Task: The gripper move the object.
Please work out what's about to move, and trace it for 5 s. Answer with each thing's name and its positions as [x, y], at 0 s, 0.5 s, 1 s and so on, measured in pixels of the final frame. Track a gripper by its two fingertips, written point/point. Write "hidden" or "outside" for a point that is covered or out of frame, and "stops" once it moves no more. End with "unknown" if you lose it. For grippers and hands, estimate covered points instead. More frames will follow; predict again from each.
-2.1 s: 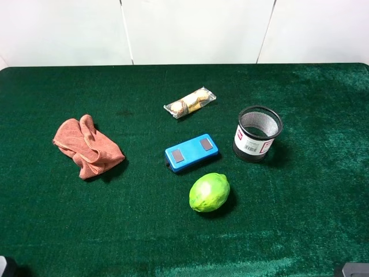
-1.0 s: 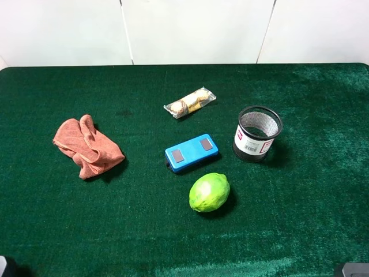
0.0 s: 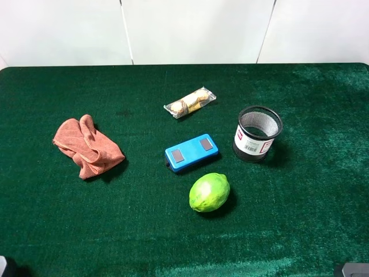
black robot gripper: outside [329, 22]/[368, 21] [250, 23]/[300, 20] [207, 21]/[255, 29] [192, 26]/[236, 42] [186, 50]/[224, 70] [176, 70]/[211, 91] [171, 85]/[202, 108] [170, 94]/[199, 116] [172, 99]/[195, 118] [180, 104]/[187, 111]

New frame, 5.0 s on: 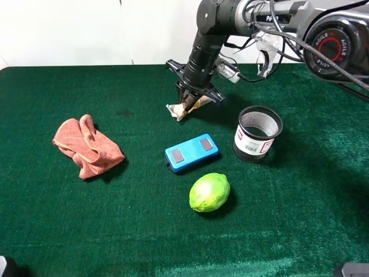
clear-wrapped snack packet: [190, 105] [190, 104] [191, 98] [193, 90] [197, 75] [202, 55] [213, 31] [236, 37] [259, 51] [286, 87] [303, 123]
black robot gripper: [180, 104]/[186, 111] [182, 104]/[186, 110] [182, 99]/[186, 105] [184, 91]/[188, 96] [188, 77]/[194, 82] [194, 58]/[201, 62] [205, 35]/[214, 38] [230, 38]/[241, 42] [254, 54]/[267, 56] [282, 89]/[297, 91] [299, 128]/[313, 130]

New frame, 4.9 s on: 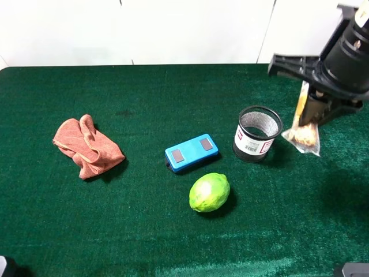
clear-wrapped snack packet: [303, 118] [303, 140] [310, 144] [299, 155] [294, 162] stops
black robot gripper: [300, 123]/[314, 126] [299, 144]/[312, 147] [305, 147]/[317, 151] [293, 157]/[303, 160] [289, 164]/[298, 167] [289, 164]/[299, 168] [283, 163]/[306, 172] [273, 155]/[320, 176] [278, 145]/[330, 169] [295, 134]/[350, 162] [323, 95]/[368, 119]

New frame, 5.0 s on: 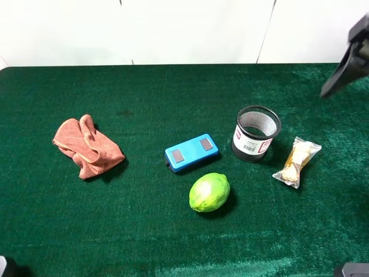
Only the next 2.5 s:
black robot gripper: [322, 97]/[368, 121] [334, 79]/[368, 95] outside outside outside outside

